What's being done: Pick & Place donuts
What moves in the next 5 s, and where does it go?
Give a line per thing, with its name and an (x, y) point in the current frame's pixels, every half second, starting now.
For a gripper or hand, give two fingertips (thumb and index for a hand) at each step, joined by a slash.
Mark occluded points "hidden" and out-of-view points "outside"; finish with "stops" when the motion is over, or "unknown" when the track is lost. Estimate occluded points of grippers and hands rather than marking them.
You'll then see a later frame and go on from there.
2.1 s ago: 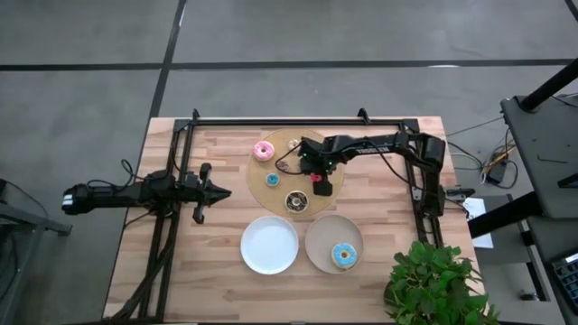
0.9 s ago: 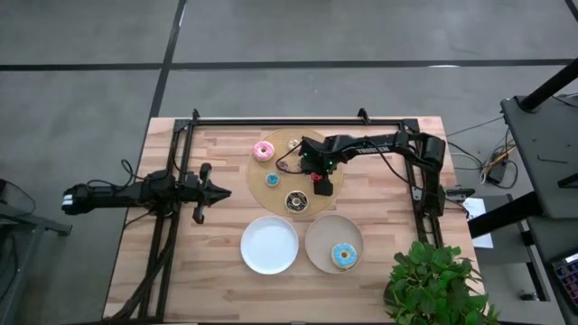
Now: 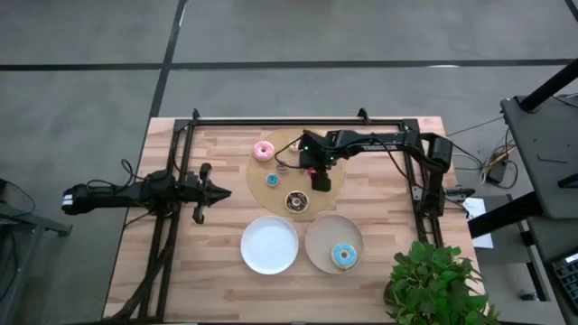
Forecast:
small red donut: (312, 170) (300, 177) hidden (288, 215) (275, 223) (268, 229) hidden hidden hidden hidden hidden
robot's right gripper: (311, 178)/(311, 167) (297, 183)/(296, 171) (293, 209)/(290, 197) (288, 221)/(285, 209) (275, 228)/(272, 215) (269, 235)/(265, 223) (275, 236)/(272, 224) stops

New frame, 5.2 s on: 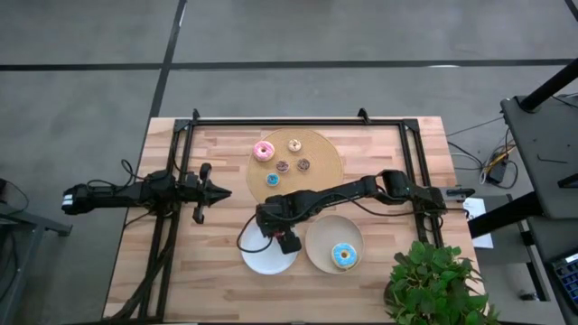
robot's right gripper: (277, 237)/(273, 224) (276, 237)/(270, 221) (272, 220)/(268, 204) (278, 196)/(275, 181) (285, 182)/(283, 167) (288, 174)/(289, 159) (307, 166)/(308, 151) (309, 163)/(308, 147) (306, 169)/(305, 153) (303, 173)/(302, 157) (303, 173)/(302, 157)

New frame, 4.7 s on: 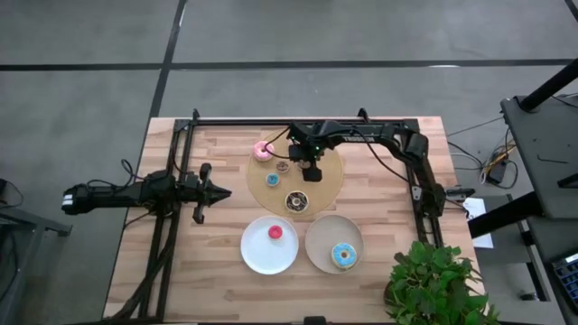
small chocolate sprinkled donut: (303, 164) (303, 164) (303, 164) (303, 164) (303, 164) (303, 164) (301, 161) (289, 167) hidden hidden hidden
robot's right gripper: (304, 173)/(302, 157) (302, 172)/(301, 156) (302, 172)/(301, 157) (302, 172)/(301, 157) (302, 170)/(301, 158) (302, 169)/(301, 159) (301, 165)/(301, 156) (284, 170)/(283, 159) (276, 196)/(273, 186) (277, 218)/(273, 207) (281, 239)/(275, 228)

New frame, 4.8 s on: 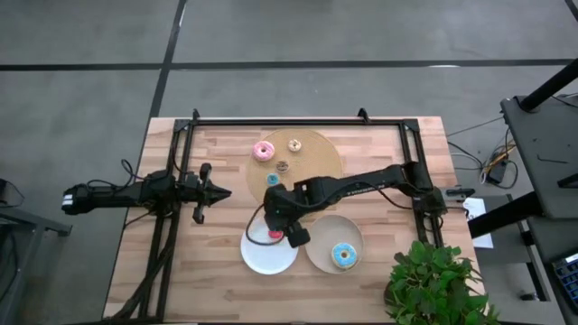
robot's right gripper: (278, 229)/(273, 218) (290, 247)/(283, 237) (290, 247)/(284, 238) (288, 249)/(281, 240) (287, 249)/(281, 240) (288, 247)/(282, 238) (289, 249)/(282, 239) stops

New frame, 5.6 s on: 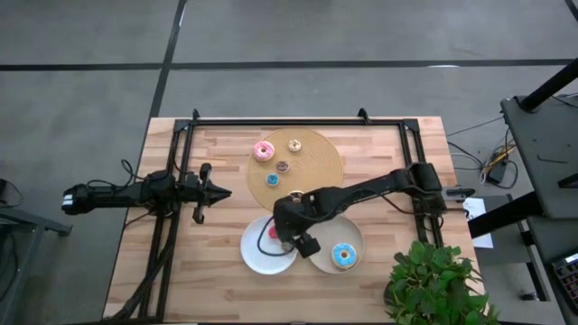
robot's right gripper: (289, 242)/(281, 228) (290, 218)/(286, 204) (288, 200)/(288, 186) (289, 196)/(288, 182) (294, 177)/(295, 162) (299, 169)/(300, 155) (299, 169)/(300, 155) (299, 168)/(300, 155) (298, 163)/(298, 149) (294, 154)/(296, 139) (296, 146)/(299, 132)

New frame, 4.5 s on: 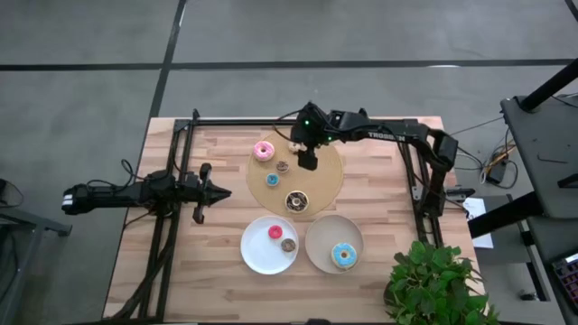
human hand: outside outside (327, 323)/(331, 310) (322, 322)/(325, 305) (323, 321)/(326, 304) stops

